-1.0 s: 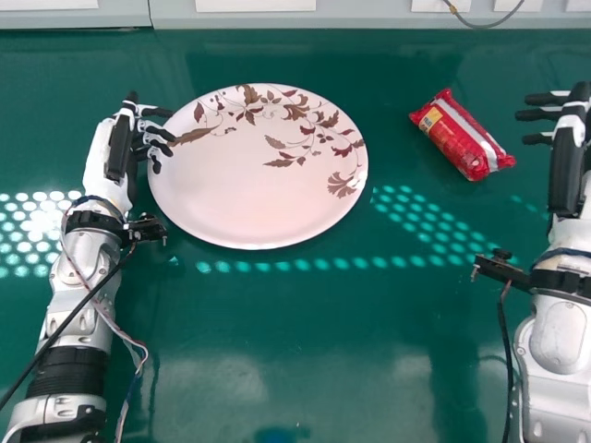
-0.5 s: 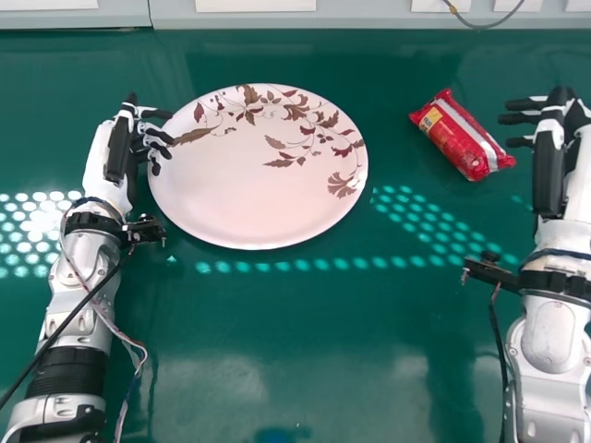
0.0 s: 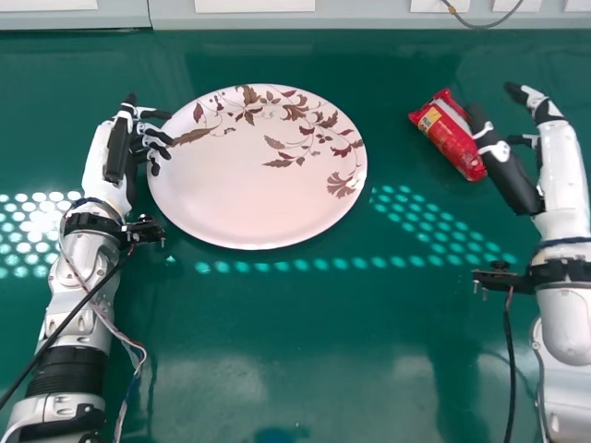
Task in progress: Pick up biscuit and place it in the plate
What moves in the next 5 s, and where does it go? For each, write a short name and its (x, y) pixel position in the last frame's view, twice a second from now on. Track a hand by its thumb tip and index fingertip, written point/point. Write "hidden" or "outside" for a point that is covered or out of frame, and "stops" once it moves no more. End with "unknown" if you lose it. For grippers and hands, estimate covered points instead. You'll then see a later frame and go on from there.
red biscuit packet: (461, 136) (461, 136) (461, 136) (461, 136) (461, 136) (462, 134) (464, 131) (457, 135) (464, 133) (471, 127) (471, 123)
left robot hand: (130, 95)/(171, 115) (131, 95)/(171, 115) (130, 94)/(170, 115) (127, 95)/(167, 115) (127, 95)/(167, 115) (127, 94)/(167, 115) (127, 93)/(166, 114) (123, 91)/(166, 112) (120, 89)/(160, 110) (118, 90)/(159, 111) (117, 93)/(158, 114)
right robot hand: (472, 107)/(506, 86) (431, 122)/(478, 97) (419, 134)/(469, 110) (421, 137)/(474, 113) (426, 137)/(482, 113) (430, 140)/(485, 116) (432, 146)/(488, 125) (434, 141)/(488, 125) (443, 137)/(488, 122) (453, 128)/(490, 111) (453, 119)/(492, 103)

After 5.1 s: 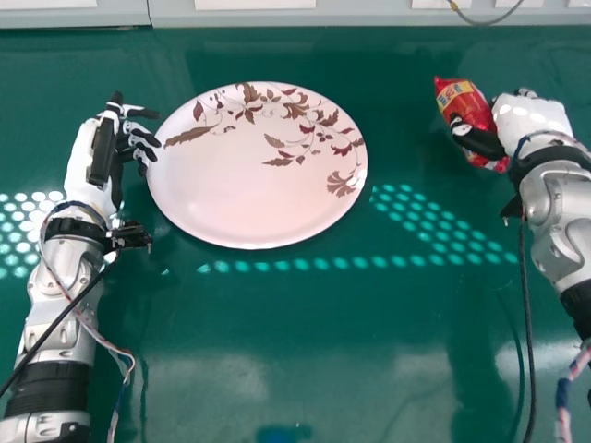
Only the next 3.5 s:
red biscuit packet: (471, 122) (442, 60) (366, 66) (280, 90) (281, 118) (282, 122) (283, 130) (282, 133)
left robot hand: (117, 93)/(158, 114) (119, 92)/(159, 114) (120, 89)/(160, 110) (122, 84)/(162, 105) (122, 82)/(162, 103) (123, 83)/(164, 104) (131, 86)/(170, 108) (139, 89)/(177, 110)
right robot hand: (452, 117)/(492, 102) (421, 54)/(466, 32) (347, 62)/(388, 40) (262, 89)/(296, 66) (266, 121)/(293, 94) (271, 125)/(300, 86) (302, 94)/(342, 50) (336, 47)/(382, 11)

